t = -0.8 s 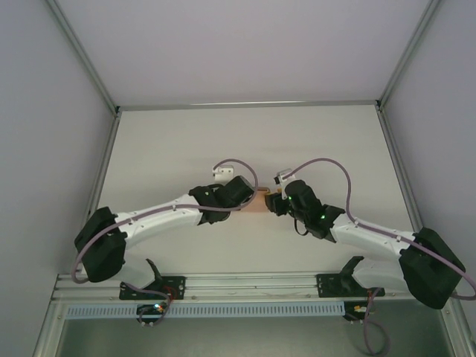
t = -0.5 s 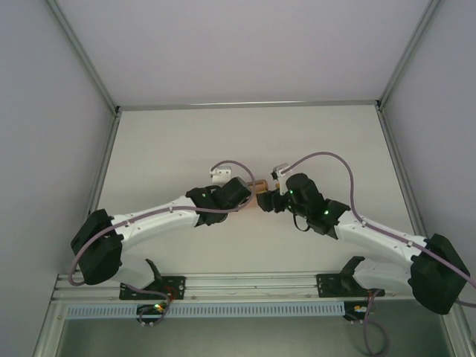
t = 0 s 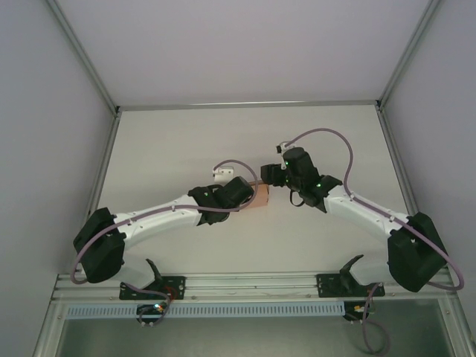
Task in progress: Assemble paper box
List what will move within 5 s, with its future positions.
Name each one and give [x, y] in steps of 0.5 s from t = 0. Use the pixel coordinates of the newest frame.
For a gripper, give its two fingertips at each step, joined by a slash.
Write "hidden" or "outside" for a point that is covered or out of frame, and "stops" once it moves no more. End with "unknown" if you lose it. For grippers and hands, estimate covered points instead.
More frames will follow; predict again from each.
robot's left gripper: [225, 191]/[225, 191] [225, 191]/[225, 191] [224, 194]/[227, 194] [214, 191]/[232, 191] [208, 194]/[227, 189] [219, 196]/[225, 193] [227, 190]/[229, 190] [231, 188]/[232, 188] [223, 186]/[235, 185] [210, 179]/[235, 179] [207, 193]/[226, 190]
robot's right gripper: [265, 166]/[281, 164] [265, 174]/[276, 173] [266, 182]/[275, 182] [266, 183]/[274, 183] [265, 184]/[274, 183] [263, 184]/[271, 183] [266, 179]/[271, 178] [270, 176]/[273, 175] [268, 176]/[276, 174] [261, 170]/[274, 168] [262, 176]/[273, 174]

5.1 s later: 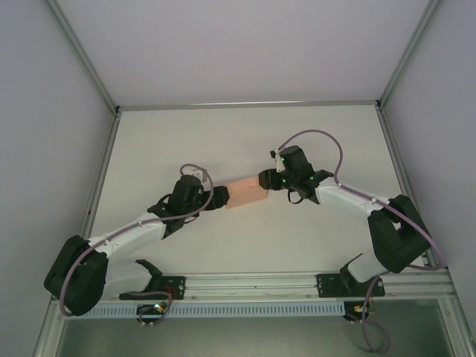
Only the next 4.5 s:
salmon-colored paper box: [245, 192] [247, 191] [249, 189] [250, 188] [250, 188] [251, 185] [252, 173] [253, 166] stops
robot's left gripper: [209, 192]/[226, 188] [224, 188]/[225, 188] [224, 187]/[228, 186] [211, 175]/[234, 171] [191, 185]/[214, 180] [180, 195]/[204, 187] [176, 196]/[200, 188] [174, 198]/[198, 189] [171, 196]/[196, 188] [125, 185]/[150, 174]
robot's right gripper: [261, 175]/[272, 174] [262, 175]/[271, 174] [264, 174]/[276, 173] [250, 162]/[268, 147] [249, 187]/[247, 165] [250, 188]/[249, 175] [252, 164]/[252, 154] [251, 180]/[251, 158] [250, 175]/[260, 150] [322, 163]/[349, 163]

